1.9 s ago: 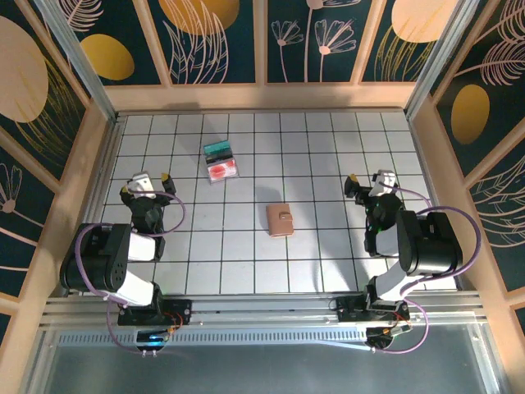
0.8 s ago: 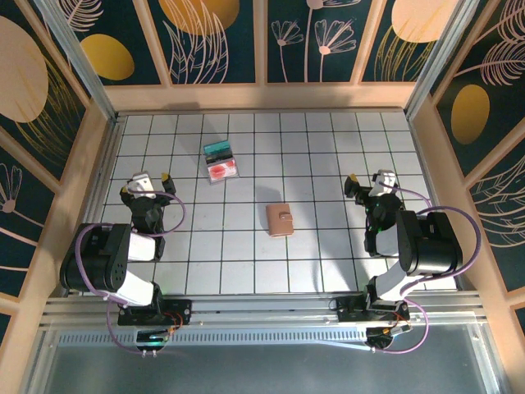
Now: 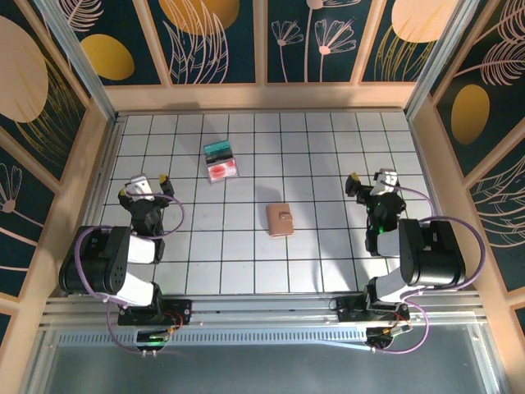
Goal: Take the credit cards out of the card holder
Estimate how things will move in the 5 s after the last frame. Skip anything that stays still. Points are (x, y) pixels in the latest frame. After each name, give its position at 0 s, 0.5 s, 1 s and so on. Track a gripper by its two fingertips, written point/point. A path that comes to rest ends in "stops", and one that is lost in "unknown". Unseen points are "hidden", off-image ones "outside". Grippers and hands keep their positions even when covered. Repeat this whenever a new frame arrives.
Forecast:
tan leather card holder: (280, 220) (280, 220) (280, 220) (280, 220) (280, 220) (280, 220) (280, 219) (273, 210) (268, 202) (266, 195) (268, 190)
robot's left gripper: (130, 186)/(158, 175) (122, 177)/(149, 162) (175, 185)/(200, 174) (182, 190)/(205, 176) (182, 189)/(205, 174) (182, 192)/(205, 176) (187, 187)/(209, 170) (222, 182)/(237, 171) (245, 187)/(261, 178) (258, 184)/(263, 181) (264, 173)/(265, 173)
robot's right gripper: (357, 172)/(385, 175) (365, 156)/(394, 162) (330, 167)/(358, 174) (279, 207)/(307, 209) (263, 222)/(290, 223) (266, 225)/(294, 222) (267, 222)/(283, 220) (268, 218)/(282, 214) (259, 205)/(273, 201) (258, 203)/(272, 198) (276, 177)/(299, 173)

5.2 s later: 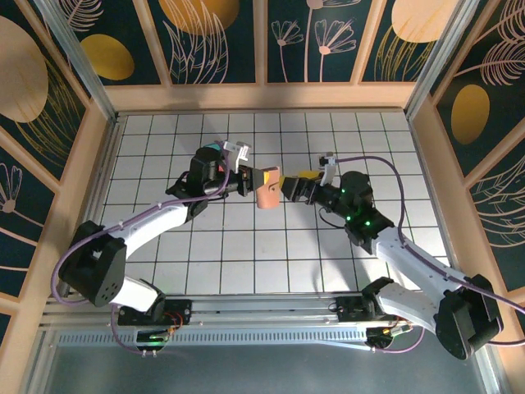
tan leather card holder: (268, 188) (272, 192) (273, 191) (274, 189) (274, 184) (271, 182) (270, 180) (270, 179) (269, 177) (265, 173) (263, 172)
robot's left gripper: (266, 171)/(268, 172) (271, 174)/(272, 175) (272, 173)/(272, 173) (273, 173)/(273, 173) (267, 166)/(272, 169) (259, 182)/(266, 184) (263, 181)/(266, 183) (263, 184)/(266, 185) (265, 183)/(265, 183) (255, 179)/(255, 179) (258, 177)/(258, 177)
robot's right gripper: (282, 176)/(299, 171) (280, 189)/(287, 181) (278, 189)/(286, 182) (278, 189)/(285, 182) (282, 182)/(282, 182) (281, 178)/(281, 178) (278, 177)/(278, 177) (280, 175)/(280, 175) (280, 173)/(281, 172) (284, 164)/(295, 165) (263, 172)/(273, 172)

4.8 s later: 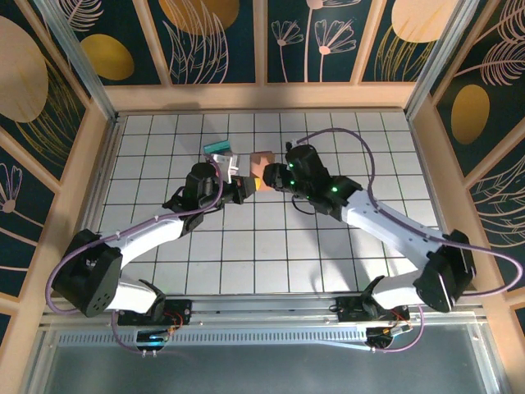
robot's left gripper: (257, 178)/(257, 178) (259, 178)/(259, 178) (260, 179)/(260, 179) (263, 174)/(263, 174) (262, 174)/(262, 174) (256, 177)/(256, 177) (259, 181)/(259, 181) (259, 180)/(259, 180) (259, 179)/(259, 180) (258, 177)/(262, 180) (254, 165)/(265, 170)
robot's right gripper: (267, 169)/(278, 170) (263, 172)/(272, 172) (271, 172)/(271, 172) (297, 165)/(297, 165) (295, 160)/(321, 162) (286, 172)/(306, 168) (280, 177)/(288, 172) (282, 177)/(285, 174) (279, 179)/(282, 174) (279, 177)/(280, 176) (275, 173)/(275, 172)

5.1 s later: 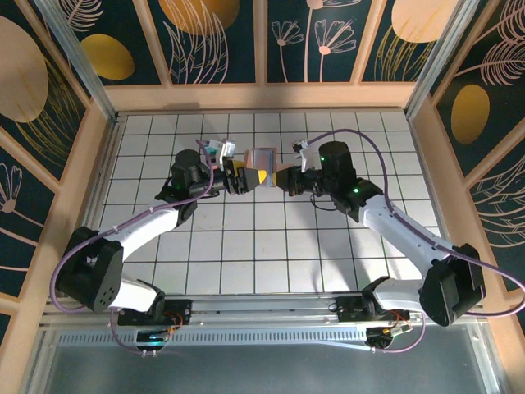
robot's left gripper: (254, 165)/(265, 170) (254, 163)/(269, 168) (253, 162)/(264, 165) (252, 163)/(266, 167) (252, 162)/(266, 166) (251, 162)/(267, 167) (256, 164)/(265, 167) (259, 165)/(261, 165) (255, 159)/(255, 159) (251, 157)/(251, 157) (249, 155)/(249, 155)
robot's right gripper: (273, 173)/(273, 173) (271, 176)/(272, 176) (271, 177)/(272, 176) (270, 176)/(271, 176) (270, 176)/(271, 176) (270, 176)/(271, 176) (272, 177)/(273, 177) (272, 176)/(273, 176) (272, 174)/(273, 173) (263, 166)/(279, 161) (273, 161)/(274, 160)

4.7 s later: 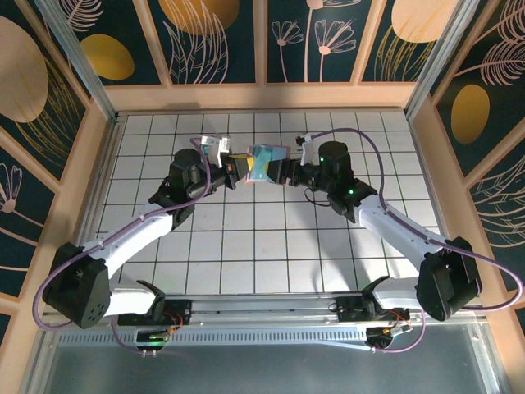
tan leather card holder: (267, 164) (264, 165) (262, 165) (265, 169) (269, 181) (272, 189) (280, 203) (285, 213) stops
teal credit card: (262, 163) (258, 163) (255, 164) (256, 168) (257, 182) (261, 190) (269, 202) (275, 213) (273, 215) (272, 216) (274, 212)
robot's left gripper: (250, 156)/(250, 156) (246, 155)/(256, 157) (249, 158)/(259, 161) (253, 160)/(253, 160) (254, 175)/(254, 175) (260, 187)/(260, 187) (272, 203)/(272, 203) (271, 207)/(274, 207) (251, 203)/(266, 200) (252, 208)/(266, 207) (266, 200)/(274, 199)
robot's right gripper: (266, 163)/(277, 160) (273, 161)/(274, 161) (272, 162)/(273, 162) (274, 164)/(277, 163) (307, 171)/(318, 172) (315, 167)/(326, 169) (292, 192)/(297, 193) (284, 204)/(287, 205) (284, 209)/(287, 210) (282, 211)/(286, 212) (287, 211)/(291, 213)

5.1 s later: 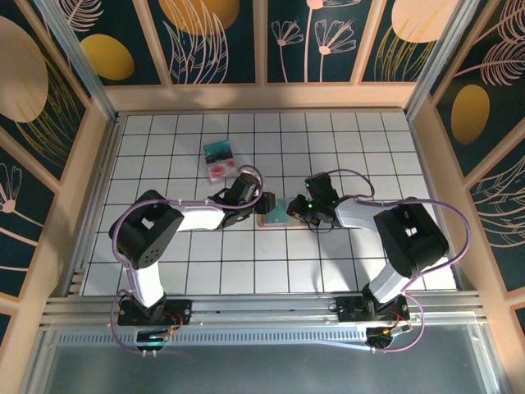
robot's left gripper: (264, 197)/(273, 196) (256, 195)/(268, 195) (256, 205)/(266, 206) (257, 204)/(265, 205) (257, 204)/(264, 205) (255, 204)/(262, 205) (256, 204)/(261, 205) (254, 205)/(261, 206) (250, 195)/(271, 199) (253, 202)/(270, 206) (255, 202)/(270, 206)
robot's right gripper: (288, 209)/(292, 211) (286, 202)/(292, 205) (281, 209)/(287, 211) (277, 209)/(282, 211) (278, 207)/(279, 207) (282, 207)/(282, 207) (282, 205)/(283, 206) (285, 207)/(285, 207) (287, 208)/(287, 208) (285, 205)/(286, 206) (279, 202)/(282, 204)

